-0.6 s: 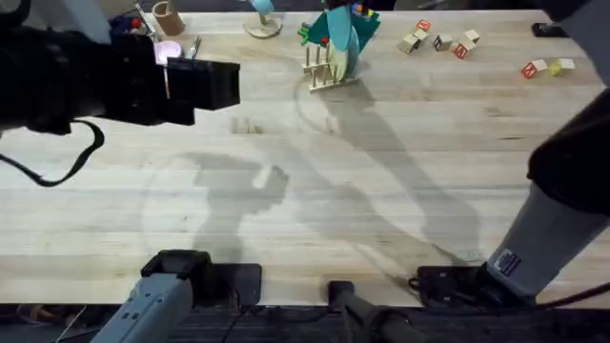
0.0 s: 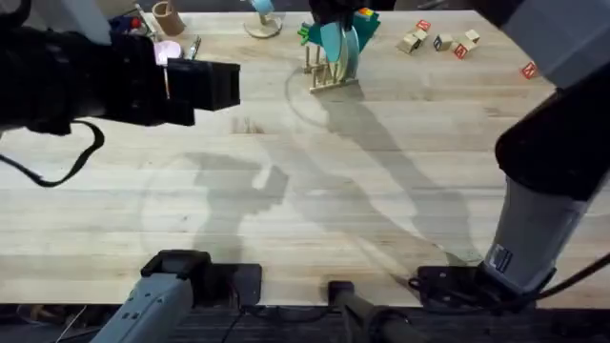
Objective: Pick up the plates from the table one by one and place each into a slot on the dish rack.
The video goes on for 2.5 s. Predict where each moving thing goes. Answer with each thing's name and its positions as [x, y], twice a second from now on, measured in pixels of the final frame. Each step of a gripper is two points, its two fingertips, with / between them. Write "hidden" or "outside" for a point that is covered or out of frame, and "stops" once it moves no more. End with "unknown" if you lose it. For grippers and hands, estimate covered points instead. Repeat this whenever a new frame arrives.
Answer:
teal plate: [332, 39] [332, 45] [332, 48] [329, 54] stops
robot's right gripper: [338, 14]/[338, 14] [340, 25]/[340, 25] [340, 26]/[340, 26] [337, 34]/[339, 33] [333, 38]/[345, 33] [339, 23]/[389, 1]

